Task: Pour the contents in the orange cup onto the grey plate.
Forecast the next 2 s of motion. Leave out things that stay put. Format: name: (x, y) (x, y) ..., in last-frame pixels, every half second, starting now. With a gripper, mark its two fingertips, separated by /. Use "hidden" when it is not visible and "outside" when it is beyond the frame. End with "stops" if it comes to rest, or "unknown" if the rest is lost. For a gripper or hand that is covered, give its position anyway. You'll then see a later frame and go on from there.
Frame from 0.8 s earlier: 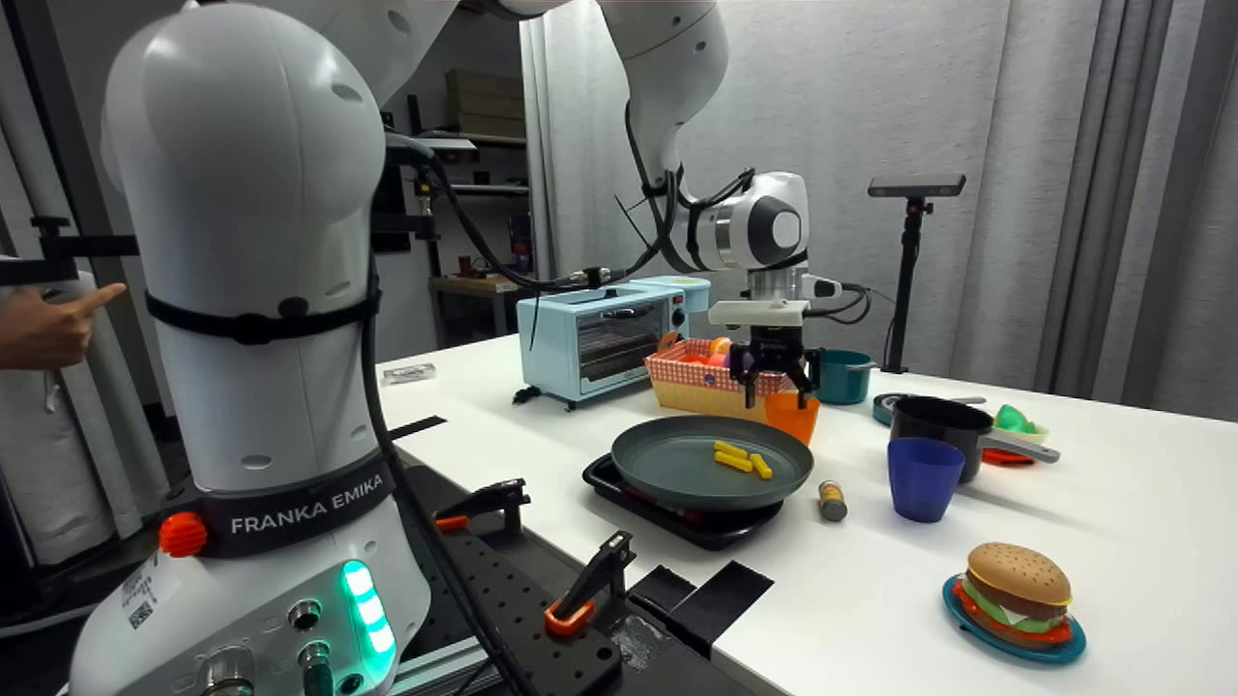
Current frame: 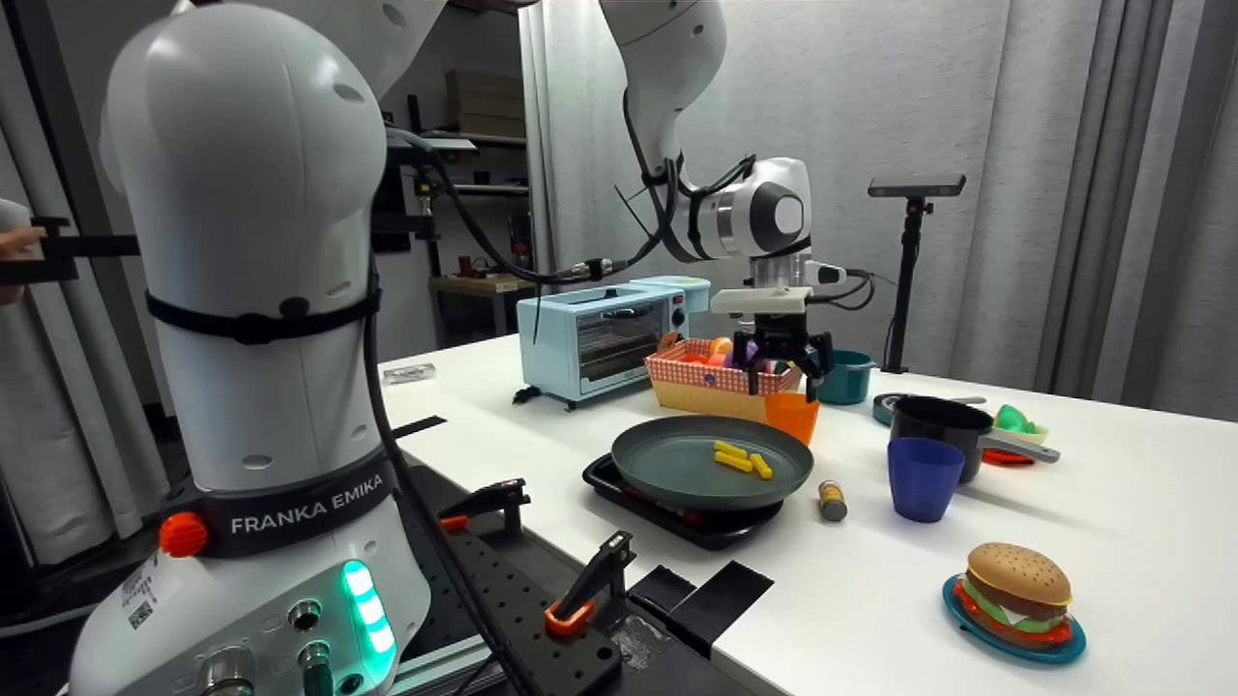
gripper: (809, 400)/(756, 395) (807, 379)/(753, 376) (799, 370)/(744, 368) (780, 376)/(725, 372) (768, 379)/(714, 373)

